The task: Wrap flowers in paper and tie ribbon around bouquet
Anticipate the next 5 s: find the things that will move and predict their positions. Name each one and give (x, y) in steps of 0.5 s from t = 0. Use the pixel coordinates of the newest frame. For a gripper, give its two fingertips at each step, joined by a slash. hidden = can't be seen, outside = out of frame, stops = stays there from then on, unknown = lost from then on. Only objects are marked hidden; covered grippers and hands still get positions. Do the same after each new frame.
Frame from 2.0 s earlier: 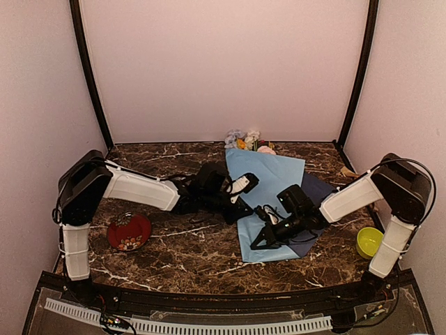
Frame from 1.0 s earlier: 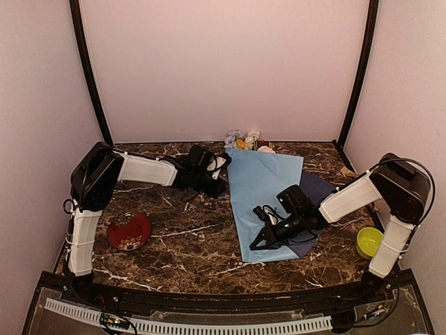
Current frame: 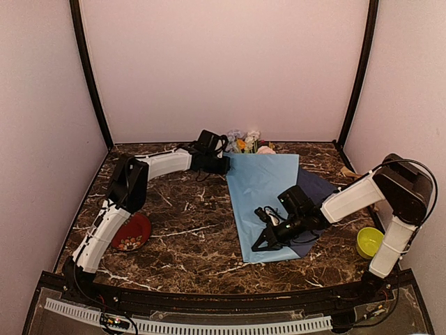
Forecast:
robot's left gripper: (227, 169)/(228, 169) (217, 162)/(217, 162) (228, 168)/(228, 168) (230, 166)/(231, 166) (222, 165)/(223, 165) (220, 174)/(221, 174) (239, 242)/(239, 243) (245, 247)/(245, 247) (250, 251)/(250, 252) (245, 241)/(246, 242) (244, 233)/(244, 233)

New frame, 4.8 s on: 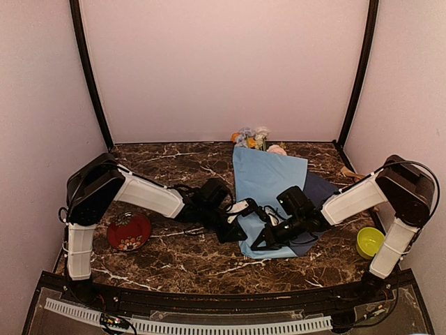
robot's left gripper: (244, 236)/(244, 237) (237, 215)/(237, 215) (240, 213)/(241, 214) (247, 219)/(247, 219) (253, 236)/(253, 236) (255, 237)/(255, 237) (259, 236)/(259, 236) (267, 232)/(268, 233) (266, 237)/(266, 238) (265, 236)/(266, 240) (277, 216)/(280, 225)
robot's right gripper: (253, 250)/(254, 250) (253, 250)/(253, 250) (253, 250)/(254, 250) (253, 251)/(253, 251) (263, 249)/(263, 249) (290, 243)/(302, 250) (292, 254)/(304, 268) (290, 254)/(300, 265) (302, 250)/(311, 262) (303, 254)/(305, 257) (303, 250)/(303, 250)

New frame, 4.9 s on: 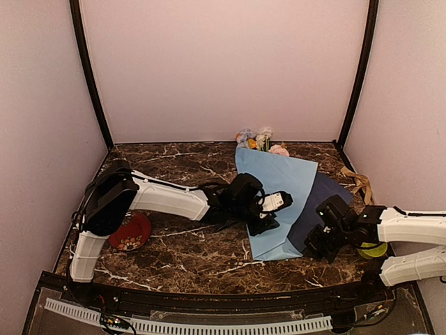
blue wrapping paper: (285, 202) (282, 199) (277, 193) (277, 196) (282, 201) (283, 203) (282, 205) (281, 206) (281, 207) stops
robot's left gripper: (275, 218)/(278, 227) (277, 225)/(280, 233) (276, 225)/(279, 233) (272, 226)/(275, 233) (271, 224)/(274, 231) (270, 226)/(273, 234) (267, 228)/(270, 235) (266, 227)/(270, 235) (264, 229)/(268, 239) (259, 228)/(265, 239) (258, 230)/(263, 241)
robot's right gripper: (304, 251)/(304, 252) (297, 235)/(297, 235) (278, 232)/(278, 232) (277, 238)/(284, 236) (271, 245)/(294, 255) (282, 251)/(296, 264) (284, 240)/(300, 251) (284, 238)/(288, 239) (300, 257)/(301, 257) (265, 241)/(267, 241) (286, 263)/(286, 263)

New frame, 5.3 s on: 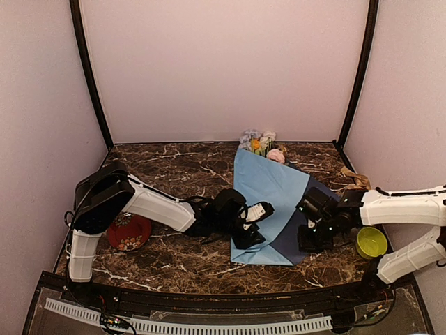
blue wrapping paper: (280, 211) (280, 211) (280, 211) (277, 208) (274, 204) (269, 204) (260, 208) (257, 207) (254, 206) (251, 204) (248, 203)
robot's left gripper: (258, 230)/(264, 241) (258, 231)/(264, 242) (258, 231)/(264, 242) (259, 231)/(264, 242) (260, 227)/(266, 240) (261, 225)/(267, 238) (259, 226)/(266, 237) (252, 226)/(258, 239) (241, 217)/(246, 231) (239, 235)/(243, 246) (236, 238)/(240, 251)
robot's right gripper: (300, 249)/(303, 249) (344, 205)/(364, 217) (334, 199)/(348, 209) (316, 194)/(323, 201) (318, 185)/(318, 185) (292, 164)/(292, 164) (250, 171)/(250, 171) (244, 183)/(244, 183) (243, 192)/(243, 192) (234, 186)/(235, 186) (228, 175)/(228, 175)

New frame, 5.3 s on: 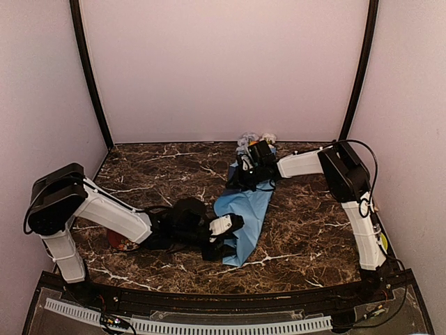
blue wrapping paper: (246, 202) (245, 203) (244, 203) (243, 204) (243, 204) (244, 204) (243, 204) (242, 204) (241, 204) (240, 203) (236, 196)
robot's left gripper: (234, 237)/(238, 253) (226, 209)/(233, 230) (247, 215)/(253, 226) (228, 240)/(233, 251) (230, 244)/(232, 258) (243, 249)/(244, 254) (239, 262)/(239, 267) (235, 263)/(235, 274) (226, 264)/(226, 269) stops
robot's right gripper: (226, 187)/(227, 187) (226, 185)/(226, 186) (226, 185)/(226, 185) (225, 182)/(225, 182) (225, 181)/(225, 181) (225, 184)/(226, 184) (226, 187)/(226, 187) (225, 185)/(226, 185) (225, 184)/(225, 184) (221, 180)/(231, 183) (235, 145)/(257, 150)

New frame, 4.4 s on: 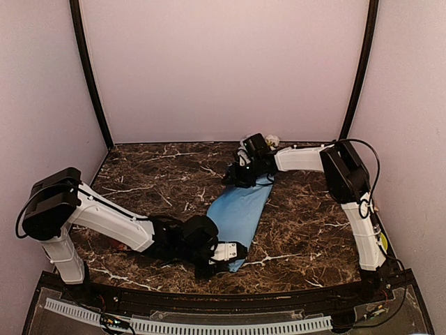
blue wrapping paper: (240, 204) (236, 196) (233, 197) (233, 197) (233, 200) (234, 198) (235, 195) (236, 195) (238, 196) (241, 197) (247, 205)
robot's left gripper: (227, 266)/(227, 270) (227, 266)/(227, 270) (227, 267)/(228, 270) (228, 267)/(228, 271) (232, 195)/(241, 206) (203, 204)/(220, 207) (210, 198)/(226, 198) (204, 191)/(221, 187) (218, 200)/(228, 188) (223, 202)/(230, 188) (223, 205)/(240, 209)
robot's right gripper: (223, 182)/(230, 185) (227, 145)/(248, 150) (254, 206)/(271, 214) (245, 205)/(251, 211) (246, 207)/(248, 209) (246, 205)/(247, 205) (247, 199)/(247, 199) (247, 195)/(247, 195) (247, 198)/(248, 198) (248, 199)/(248, 199) (254, 204)/(254, 204)

